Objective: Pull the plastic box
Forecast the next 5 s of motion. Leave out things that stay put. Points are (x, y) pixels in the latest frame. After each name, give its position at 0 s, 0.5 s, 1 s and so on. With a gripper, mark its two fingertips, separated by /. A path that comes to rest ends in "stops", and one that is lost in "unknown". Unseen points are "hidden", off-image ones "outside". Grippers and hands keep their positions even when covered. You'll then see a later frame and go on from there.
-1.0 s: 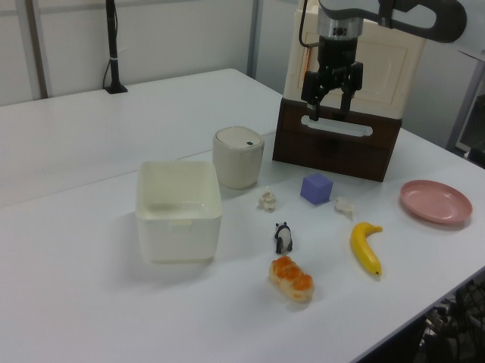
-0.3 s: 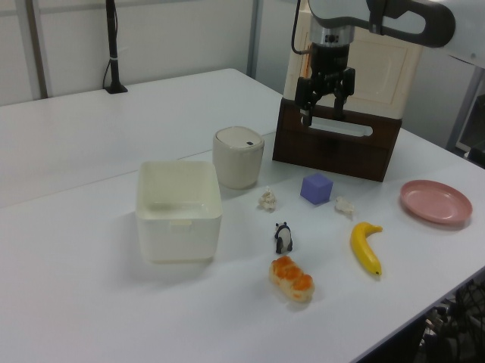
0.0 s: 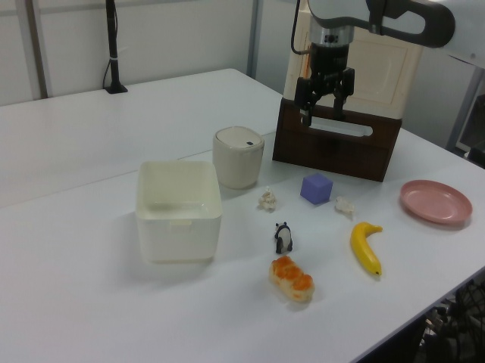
white plastic box: (179, 210) (179, 210) (179, 210) (179, 210) (179, 210) (179, 210) (179, 210) (179, 210) (187, 210) (202, 209) (212, 208)
gripper: (337, 116)/(308, 125) (335, 119)/(307, 128) (332, 117)/(304, 126) (307, 123)/(284, 131) (258, 131)/(247, 146) (221, 146)/(213, 166) (203, 175)/(197, 196) (205, 175)/(202, 197) (213, 182)/(214, 204) (233, 185)/(238, 204) (243, 177)/(248, 195)

